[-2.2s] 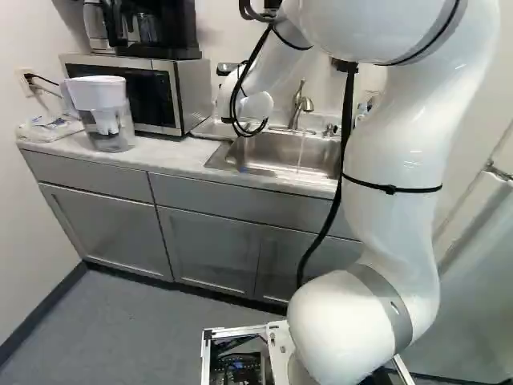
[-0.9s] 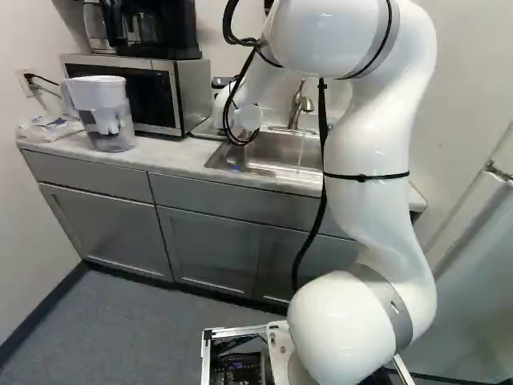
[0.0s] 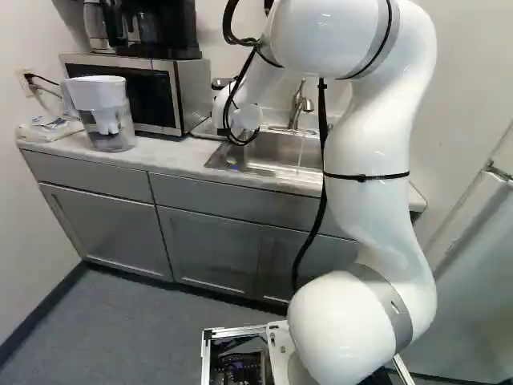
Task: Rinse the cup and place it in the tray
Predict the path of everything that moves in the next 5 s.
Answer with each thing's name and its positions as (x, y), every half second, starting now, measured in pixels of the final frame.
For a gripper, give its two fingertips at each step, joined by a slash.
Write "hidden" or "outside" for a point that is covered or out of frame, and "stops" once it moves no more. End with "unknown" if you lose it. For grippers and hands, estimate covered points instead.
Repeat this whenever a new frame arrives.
robot gripper: (214, 111)/(233, 114) (212, 109)/(236, 112) (210, 107)/(239, 111) (208, 103)/(240, 107) (208, 95)/(240, 99) (213, 88)/(245, 92) (221, 81)/(253, 85) (232, 76)/(263, 81) (242, 73)/(274, 78) (253, 74)/(285, 79) (264, 77)/(294, 83)

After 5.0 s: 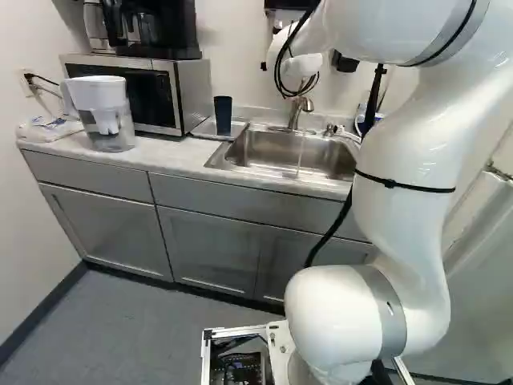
robot gripper: (264, 77)/(294, 83) (270, 79)/(301, 87) (270, 81)/(301, 90) (270, 82)/(300, 93) (270, 84)/(299, 99) (269, 86)/(299, 103) (273, 85)/(303, 102) (279, 86)/(310, 102) (283, 97)/(317, 109) (286, 109)/(324, 118) (289, 121)/(329, 129)

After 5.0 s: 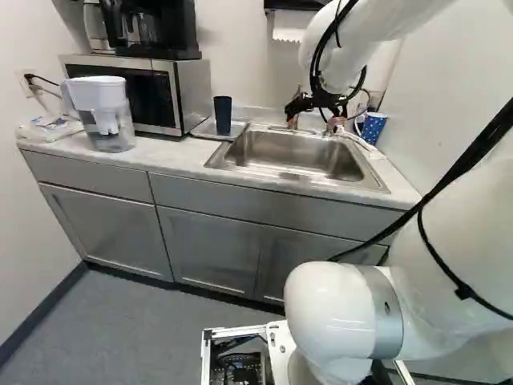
dark blue cup: (224, 115) (224, 115) (224, 115) (225, 115) (230, 113) (239, 111) (247, 108) (255, 106) (259, 105) stops
metal faucet handle: (298, 92) (298, 92) (298, 92) (299, 91) (303, 91) (308, 91) (309, 91) hidden hidden hidden hidden

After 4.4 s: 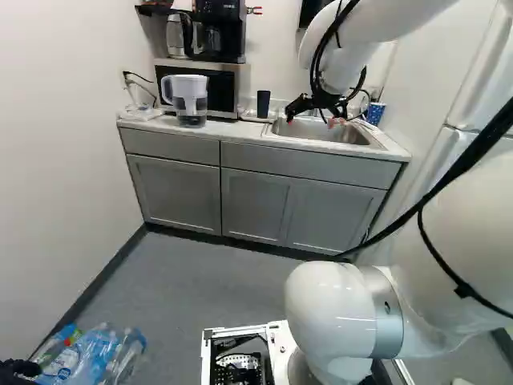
robot gripper: (289, 123)/(329, 128) (288, 125)/(328, 130) (286, 126)/(326, 132) (285, 128)/(325, 135) (281, 136)/(317, 149) (275, 146)/(310, 169) (269, 157)/(303, 190) (267, 165)/(300, 204) (265, 172)/(299, 217) (263, 178)/(298, 227) (262, 180)/(298, 229)

